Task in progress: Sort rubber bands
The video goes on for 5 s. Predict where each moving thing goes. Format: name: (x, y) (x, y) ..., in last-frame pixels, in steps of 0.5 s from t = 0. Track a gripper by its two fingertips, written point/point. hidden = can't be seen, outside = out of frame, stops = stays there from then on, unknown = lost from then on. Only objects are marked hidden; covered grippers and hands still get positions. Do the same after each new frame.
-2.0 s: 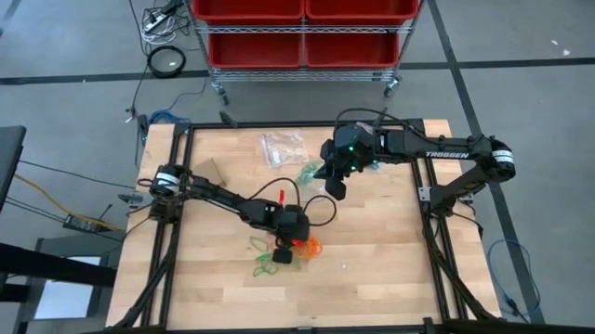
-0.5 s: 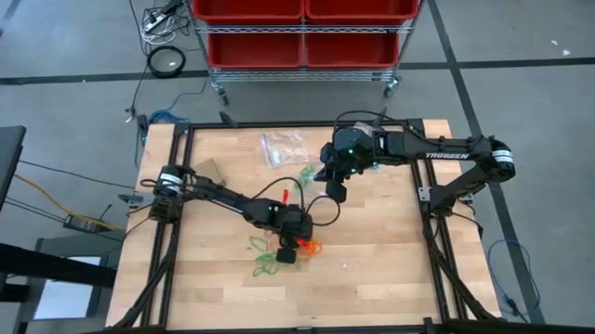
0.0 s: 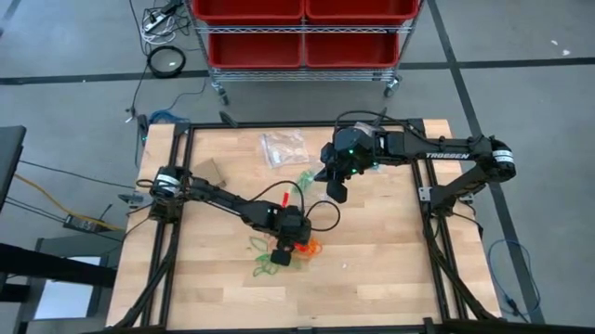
clear plastic bag with green rubber bands: (304, 179) (300, 180) (303, 179) (308, 175) (306, 178) (301, 185) (304, 192) (303, 197) stops
green rubber band: hidden hidden hidden hidden hidden (280, 209) (292, 202) (304, 200) (306, 199) (304, 199) (301, 200)
robot's left gripper: (298, 241)/(298, 241) (294, 225)/(294, 225) (281, 216)/(281, 216) (273, 222)/(273, 225) (269, 224)/(269, 224) (274, 208)/(274, 208) (293, 198)/(293, 198) (309, 195)/(309, 195) (303, 194)/(303, 195) (300, 193)/(301, 202) (297, 190)/(296, 201)
robot's right gripper: (315, 180)/(315, 180) (315, 180)/(315, 180) (315, 180)/(315, 180) (315, 180)/(315, 180) (315, 180)/(315, 180) (315, 181)/(315, 181) (317, 185)/(317, 185) (315, 192)/(315, 192) stops

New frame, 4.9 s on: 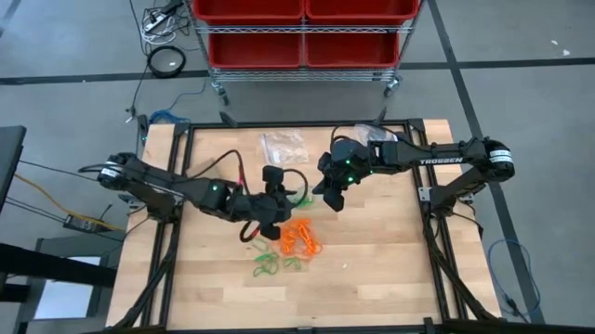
green rubber band: (271, 267) (271, 267) (271, 267) (271, 267) (271, 267) (267, 263) (264, 259) stops
robot's left gripper: (296, 191)/(296, 202) (283, 197)/(282, 208) (264, 229)/(265, 239) (267, 254)/(267, 263) (278, 255)/(278, 260) (271, 253)/(271, 253) (261, 251)/(262, 259) (253, 238)/(254, 245) (255, 240)/(256, 246) (254, 242)/(254, 242) (269, 238)/(269, 239)

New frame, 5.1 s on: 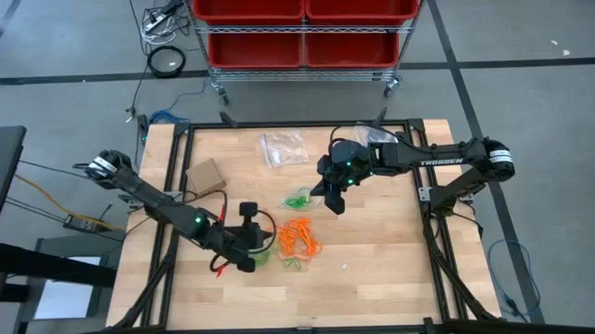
green rubber band: (271, 243) (287, 204) (304, 199) (299, 199) (301, 199) (299, 199) (299, 199) (299, 199) (299, 199) (299, 199) hidden
robot's left gripper: (272, 235)/(272, 235) (286, 199)/(286, 199) (302, 192)/(302, 192) (298, 192)/(298, 193) (300, 195)/(301, 204) (279, 225)/(279, 237) (265, 250)/(264, 260) (260, 242)/(260, 251) (263, 245)/(264, 249) (269, 251)/(269, 251) (282, 227)/(282, 227)

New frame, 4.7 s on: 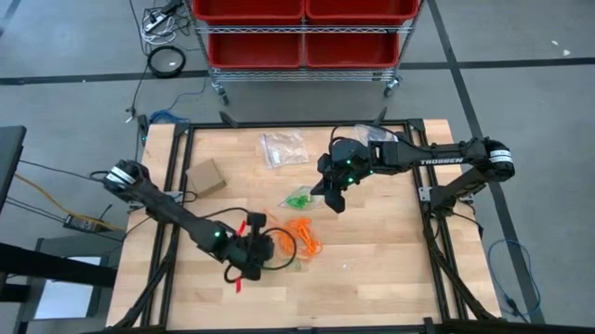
robot's left gripper: (272, 243)/(272, 244) (289, 210)/(289, 210) (306, 192)/(306, 192) (306, 194)/(306, 197) (284, 214)/(285, 226) (265, 254)/(265, 265) (256, 250)/(257, 258) (266, 256)/(266, 258) (267, 254)/(267, 254) (267, 249)/(267, 255) (273, 248)/(274, 256)

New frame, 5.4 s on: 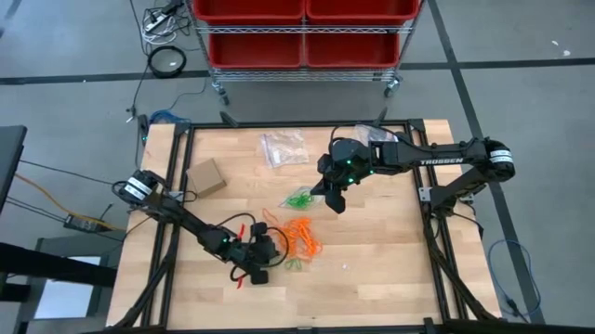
robot's left gripper: (276, 254)/(276, 254) (280, 246)/(280, 246) (274, 243)/(274, 243) (277, 244)/(277, 245) (279, 246)/(279, 247) (283, 250)/(283, 250) (299, 229)/(299, 229) (302, 188)/(302, 188) (307, 203)/(307, 204) (301, 201)/(302, 208) (286, 214)/(289, 226)

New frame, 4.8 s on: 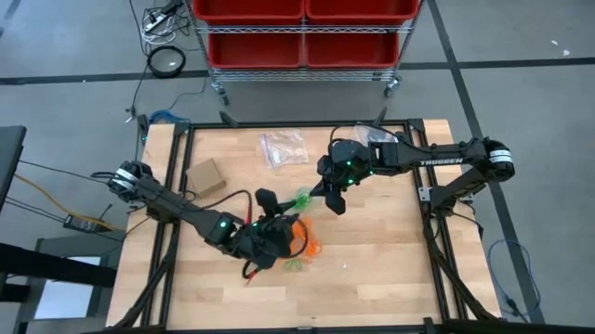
green rubber band: hidden hidden (258, 265) (258, 265) (258, 265) hidden hidden (310, 198) (308, 201) stops
robot's left gripper: (296, 201)/(299, 212) (269, 240)/(271, 252) (261, 261)/(261, 273) (259, 261)/(259, 272) (261, 267)/(261, 268) (276, 258)/(276, 258) (297, 223)/(297, 223) (304, 197)/(304, 197) (303, 199)/(302, 207) (290, 217)/(289, 230) (278, 266)/(275, 278)

